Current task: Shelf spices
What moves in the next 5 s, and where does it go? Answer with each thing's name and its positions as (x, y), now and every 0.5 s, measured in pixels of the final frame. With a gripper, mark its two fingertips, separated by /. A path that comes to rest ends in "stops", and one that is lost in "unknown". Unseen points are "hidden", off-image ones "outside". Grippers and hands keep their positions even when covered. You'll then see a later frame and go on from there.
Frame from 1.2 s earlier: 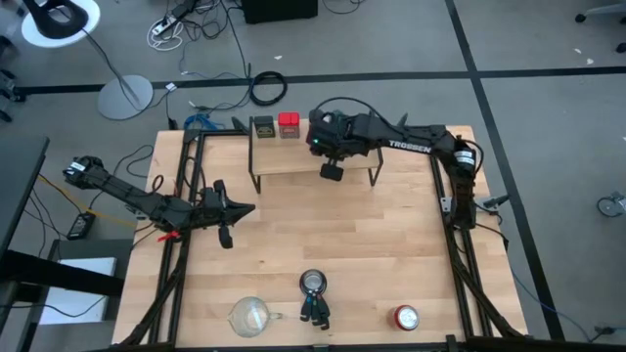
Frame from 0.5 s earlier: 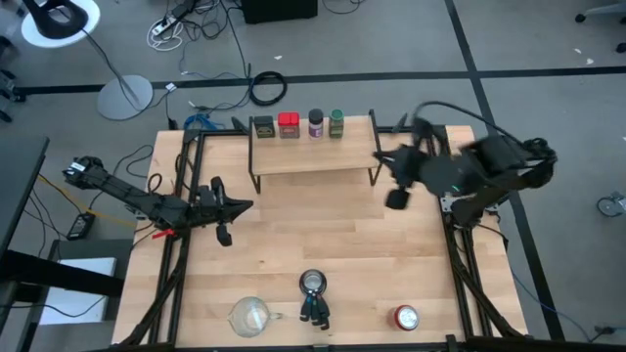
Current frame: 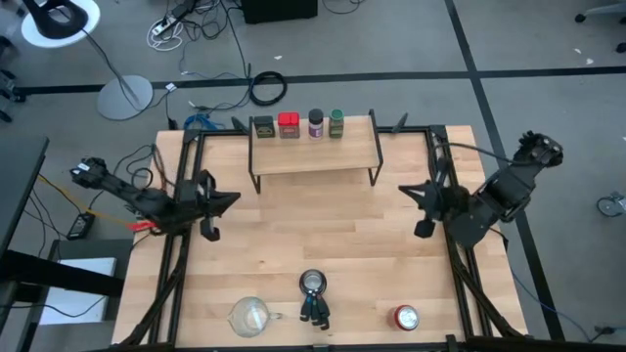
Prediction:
robot's left gripper: (242, 196)/(242, 196) (216, 174)/(216, 174) (218, 179)/(218, 179) (235, 202)/(235, 202) (239, 211)/(239, 211) (241, 209)/(241, 209) (241, 204)/(241, 204) (240, 203)/(240, 203) (239, 199)/(239, 199) (238, 195)/(238, 195) (237, 193)/(237, 193)
robot's right gripper: (399, 187)/(399, 187) (395, 222)/(395, 222) (386, 218)/(386, 218) (377, 211)/(377, 211) (376, 203)/(376, 203) (379, 193)/(379, 193) (388, 190)/(388, 190) (389, 185)/(389, 185) stops

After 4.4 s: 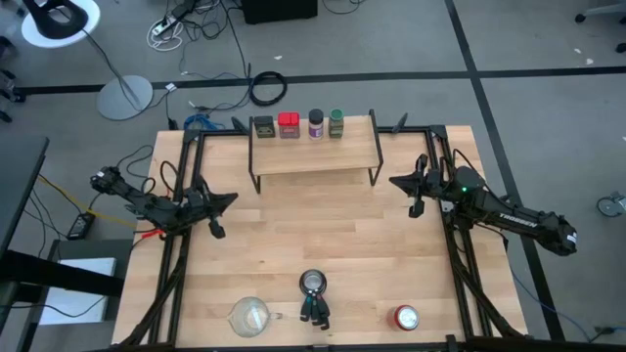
robot's left gripper: (238, 196)/(238, 196) (237, 193)/(237, 193) (237, 193)/(237, 193) (237, 192)/(237, 193) (237, 193)/(237, 193) (243, 205)/(243, 205) (247, 205)/(247, 206) (248, 199)/(248, 200) stops

